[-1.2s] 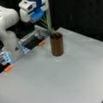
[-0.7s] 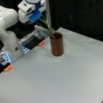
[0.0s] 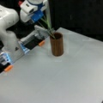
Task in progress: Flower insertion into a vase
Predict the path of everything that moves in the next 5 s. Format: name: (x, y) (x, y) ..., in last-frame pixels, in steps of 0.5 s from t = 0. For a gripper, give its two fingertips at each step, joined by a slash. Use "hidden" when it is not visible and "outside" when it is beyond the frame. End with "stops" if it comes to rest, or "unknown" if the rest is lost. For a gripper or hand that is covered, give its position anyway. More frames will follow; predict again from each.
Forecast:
red tulip with green stem: (36, 20) (38, 19) (40, 19) (43, 19) (45, 19) (46, 21) (47, 23) (48, 27) (49, 33) (51, 35) (51, 35)
robot gripper: (35, 20)/(36, 19) (36, 18)/(38, 17) (40, 21)/(41, 20) (43, 23)/(45, 22) (47, 26)/(48, 25) (48, 28)/(49, 27) (49, 30)/(50, 29) (50, 33)/(52, 32) (52, 38)/(53, 37) (52, 40)/(56, 36) (54, 40)/(61, 34)

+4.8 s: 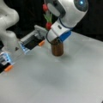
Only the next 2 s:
red tulip with green stem: (52, 35) (48, 34) (44, 33) stops
robot gripper: (52, 40)/(59, 35) (57, 40)/(64, 34) (61, 40)/(68, 34) (61, 42)/(68, 36) (57, 49)/(65, 42)

